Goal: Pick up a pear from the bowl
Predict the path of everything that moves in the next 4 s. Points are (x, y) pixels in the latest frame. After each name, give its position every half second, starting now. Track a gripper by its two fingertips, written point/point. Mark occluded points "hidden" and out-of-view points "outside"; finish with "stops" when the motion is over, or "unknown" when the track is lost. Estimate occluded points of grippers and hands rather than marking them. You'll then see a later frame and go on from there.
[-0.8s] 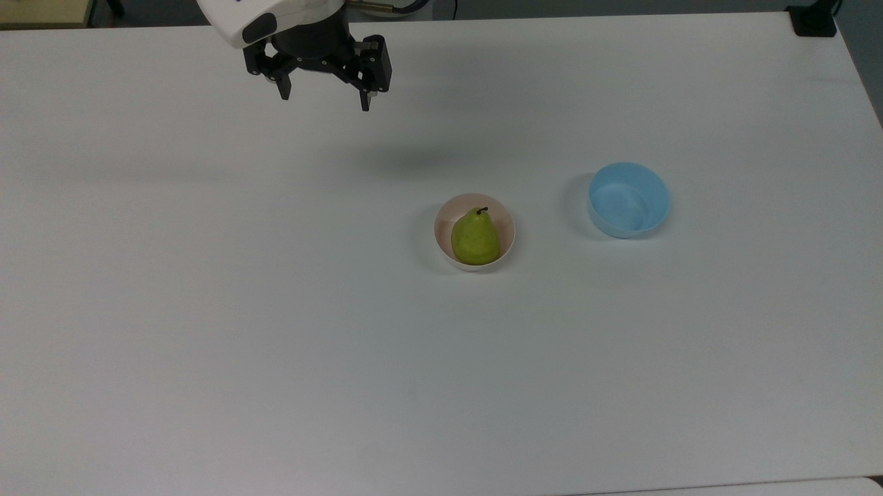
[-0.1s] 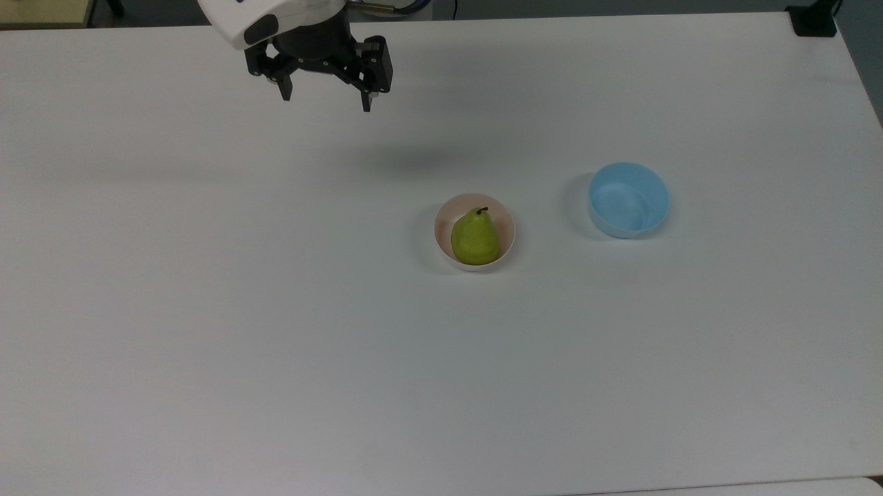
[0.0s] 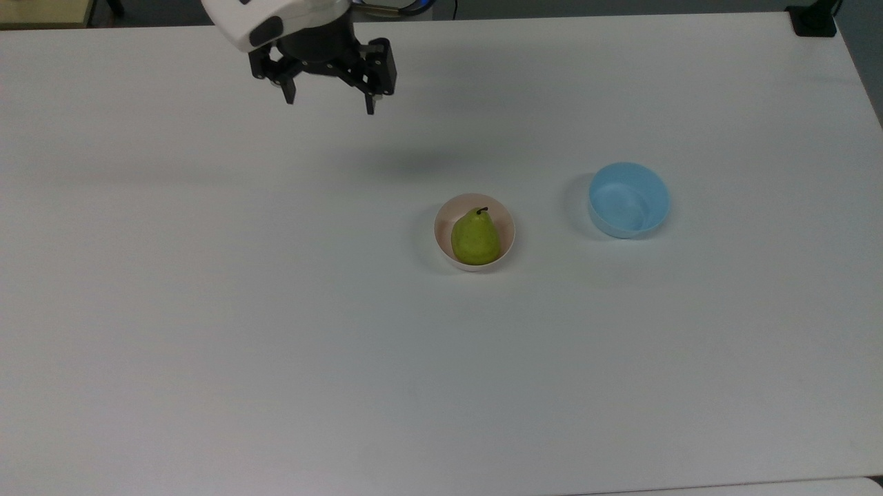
green pear: (476, 238) (476, 238) (476, 238) (476, 238) (476, 239) (469, 233) (427, 208) (342, 203) (333, 219)
gripper: (296, 99)/(368, 107) (388, 161)/(458, 160) (442, 223)/(505, 217) (444, 241)/(502, 234) (451, 246)/(501, 238) (456, 245)/(499, 239) (406, 208)/(456, 207) (293, 199)/(344, 201) (313, 222)/(358, 220)

